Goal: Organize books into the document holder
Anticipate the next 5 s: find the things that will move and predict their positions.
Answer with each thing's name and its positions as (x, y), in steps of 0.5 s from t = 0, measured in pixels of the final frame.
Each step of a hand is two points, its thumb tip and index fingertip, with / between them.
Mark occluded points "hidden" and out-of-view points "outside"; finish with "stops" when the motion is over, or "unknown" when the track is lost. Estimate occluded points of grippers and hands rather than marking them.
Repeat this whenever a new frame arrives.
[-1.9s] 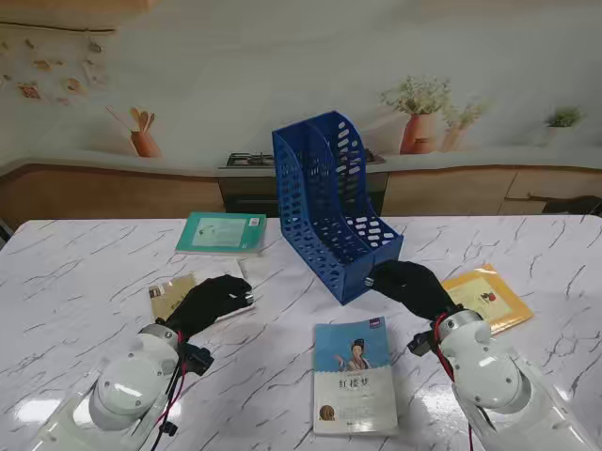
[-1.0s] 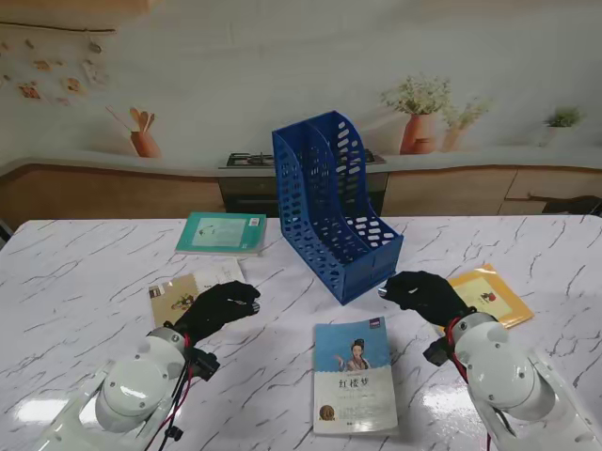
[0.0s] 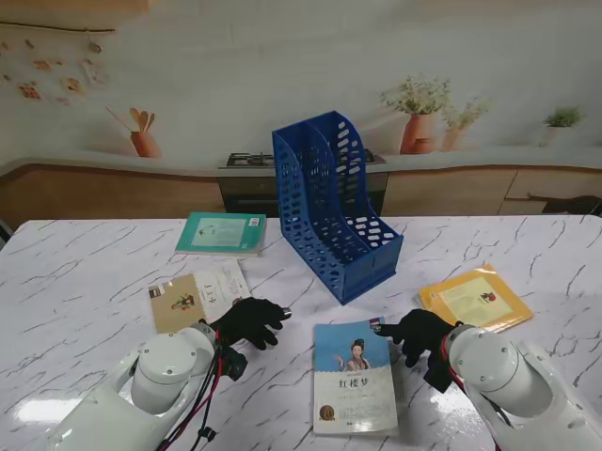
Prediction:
blue and white book: (354, 377) (353, 377) (353, 377) (353, 377) (351, 375) (349, 373) (351, 371) (357, 378) (353, 380) (349, 359) (345, 335)
left robot hand: (288, 312)/(282, 326) (299, 314)/(293, 332) (311, 315)/(305, 337) (316, 316)/(310, 342) (310, 310)/(311, 340) (310, 313)/(312, 340) (311, 313)/(317, 340) (323, 332)/(318, 342) (324, 341)/(322, 327) (320, 322)/(317, 300) (318, 300)/(315, 273)
right robot hand: (375, 329)/(393, 340) (373, 331)/(391, 343) (370, 333)/(388, 346) (366, 335)/(386, 350) (362, 335)/(384, 350) (359, 335)/(381, 350) (358, 335)/(381, 350) (357, 336)/(380, 344) (353, 342)/(378, 332) (366, 303)/(380, 291) (365, 274)/(371, 257)

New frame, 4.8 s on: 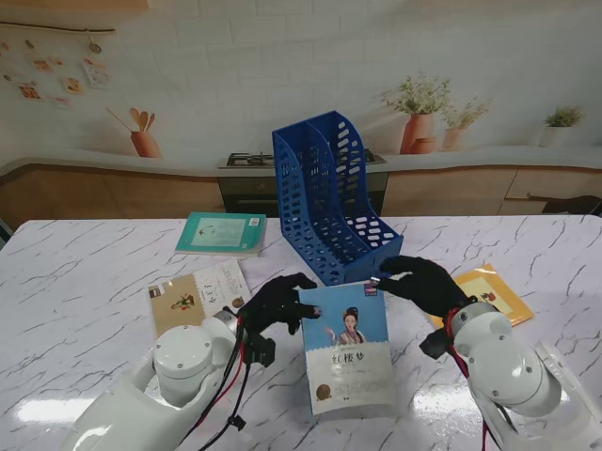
blue and white book: (346, 347) (343, 317) (339, 298) (332, 297) (327, 295) (333, 289) (341, 284) (352, 254) (378, 207) (394, 185) (390, 179)
left robot hand: (318, 311)/(315, 286) (318, 283)/(315, 254) (318, 262)/(315, 232) (320, 254)/(317, 224) (323, 249)/(318, 219) (324, 242)/(321, 214) (323, 235)/(323, 209) (301, 237)/(310, 219) (283, 264)/(289, 247) (274, 281)/(281, 266) (272, 291)/(278, 278)
right robot hand: (373, 282)/(381, 268) (352, 262)/(356, 241) (341, 254)/(342, 229) (344, 264)/(343, 236) (348, 268)/(347, 237) (350, 259)/(351, 230) (354, 252)/(358, 226) (371, 222)/(376, 196) (396, 177)/(405, 152) (409, 156)/(420, 133) (402, 150)/(412, 128)

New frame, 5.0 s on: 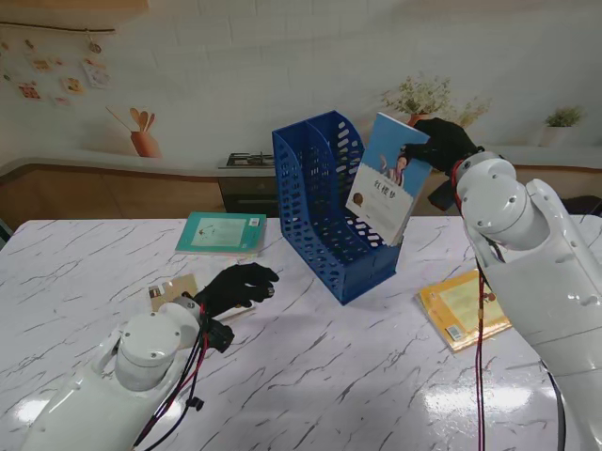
blue and white book: (389, 179) (378, 180) (366, 182) (360, 188) (357, 206) (357, 219) (358, 220) stops
left robot hand: (272, 291)/(278, 278) (268, 295)/(275, 282) (264, 299)/(271, 286) stops
right robot hand: (402, 150)/(412, 128) (386, 154)/(396, 132) (371, 157)/(379, 136) (361, 165)/(369, 145) (356, 185)/(365, 165) (354, 201)/(359, 179) (347, 196)/(351, 178) (360, 195)/(369, 177) (380, 224)/(391, 207) (405, 265)/(416, 248) (440, 277)/(452, 265)

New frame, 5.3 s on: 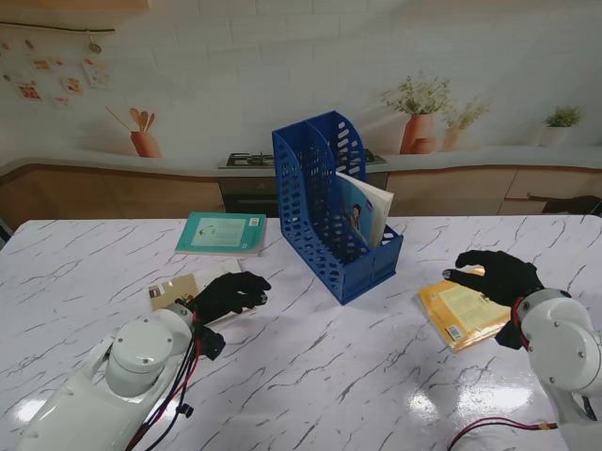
yellow book: (475, 306) (475, 306) (474, 306) (442, 315) (410, 343) (376, 364) (372, 366) (369, 368) (352, 378) (345, 381) (345, 381)
right robot hand: (445, 274)/(457, 262) (443, 288)/(453, 280) (447, 313)/(452, 309) (429, 320)/(431, 331) (403, 348)/(403, 361) (370, 376)/(370, 389) (391, 342)/(391, 335) (394, 331)/(395, 325) (366, 326)/(366, 319) (349, 309)/(348, 300) (357, 340)/(358, 335)

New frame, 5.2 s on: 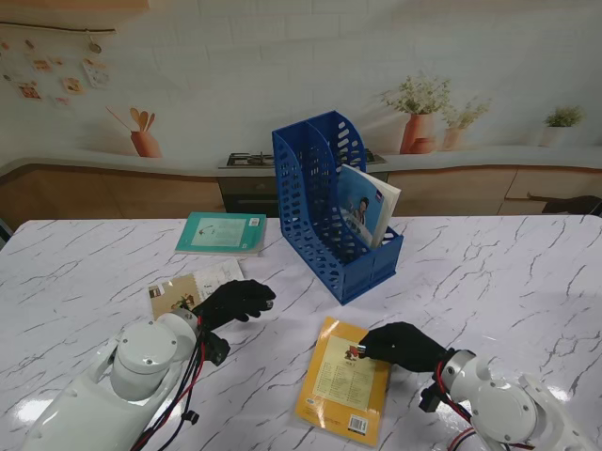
yellow book: (345, 381) (339, 375) (338, 373) (338, 373) (338, 373) (338, 373) (331, 374) (322, 370) (312, 369) (308, 370) (307, 371)
left robot hand: (270, 303)/(275, 296) (272, 306)/(276, 298) (276, 308)/(277, 306) (282, 310)/(278, 320) (296, 317)/(290, 329) (302, 319)/(294, 332) (302, 319)/(295, 334) (303, 320)/(294, 338) (304, 325)/(291, 338) (302, 329)/(290, 325) (298, 331)/(290, 310)
right robot hand: (360, 350)/(361, 347) (349, 336)/(351, 337) (354, 324)/(360, 326) (370, 329)/(384, 339) (365, 331)/(381, 346) (360, 327)/(376, 343) (355, 323)/(369, 342) (349, 320)/(357, 339) (339, 321)/(344, 336) (335, 320)/(340, 335) (335, 319)/(339, 335)

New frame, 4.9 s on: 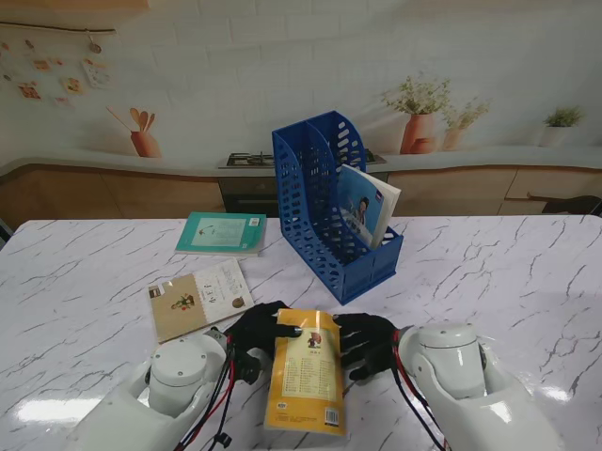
yellow book: (307, 371) (308, 371) (306, 380) (313, 376) (314, 371) (324, 342) (341, 293) (355, 244) (368, 188) (374, 170) (383, 166)
left robot hand: (299, 331)/(290, 310) (294, 331)/(289, 310) (297, 335)/(293, 314) (297, 332)/(296, 311) (301, 323)/(300, 302) (298, 313)/(300, 292) (292, 301)/(297, 281) (286, 296)/(293, 277) (279, 302)/(286, 283) stops
right robot hand: (335, 319)/(339, 334) (333, 323)/(341, 339) (330, 346)/(345, 344) (333, 344)/(349, 327) (336, 343)/(352, 317) (347, 317)/(366, 290) (363, 273)/(387, 250) (377, 227)/(405, 206) (388, 170)/(420, 149) (394, 150)/(425, 132) (403, 146)/(431, 130)

